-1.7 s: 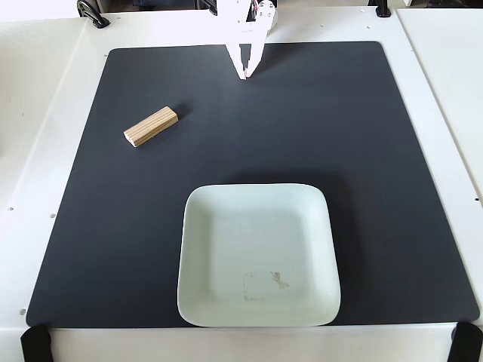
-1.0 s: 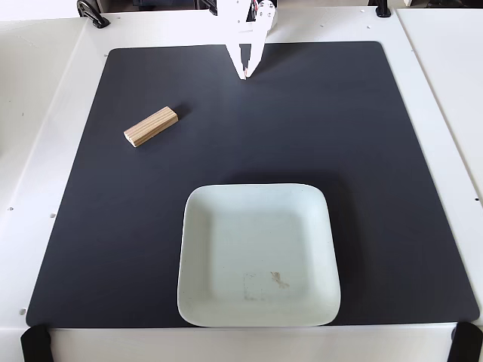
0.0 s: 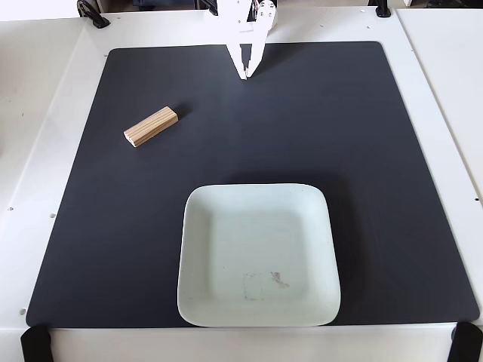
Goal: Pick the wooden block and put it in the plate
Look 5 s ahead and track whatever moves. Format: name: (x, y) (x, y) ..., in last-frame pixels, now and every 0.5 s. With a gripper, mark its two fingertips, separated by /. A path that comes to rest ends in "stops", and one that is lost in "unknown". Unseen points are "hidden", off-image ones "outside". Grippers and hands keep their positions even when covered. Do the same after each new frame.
wooden block: (151, 126) (151, 126) (151, 126) (151, 126) (151, 126) (151, 126) (151, 128) (151, 132) (168, 108) (211, 95) (238, 154)
white robot gripper: (244, 78)/(249, 76) outside outside outside (151, 82)/(161, 85) (149, 108)/(168, 121) (145, 123)/(168, 139) (141, 129)/(161, 144) (158, 107)/(178, 117) (199, 98)/(229, 102) (221, 160)/(255, 160)

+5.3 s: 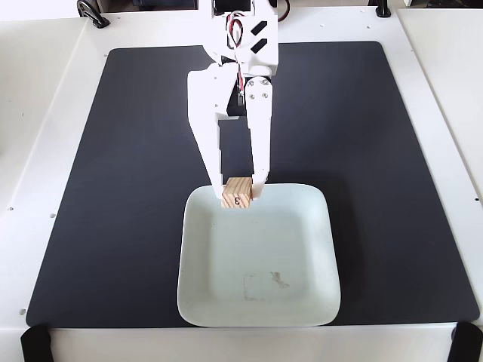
wooden block: (238, 192) (244, 224) (250, 257) (253, 259) stops
white robot gripper: (220, 198)/(255, 198) (225, 230)/(262, 231) (230, 263)/(269, 264) (226, 264)/(265, 264) (221, 264)/(261, 265) (245, 166)/(262, 164) (263, 104)/(269, 101) (258, 83)/(263, 80) (251, 78)/(256, 76) stops

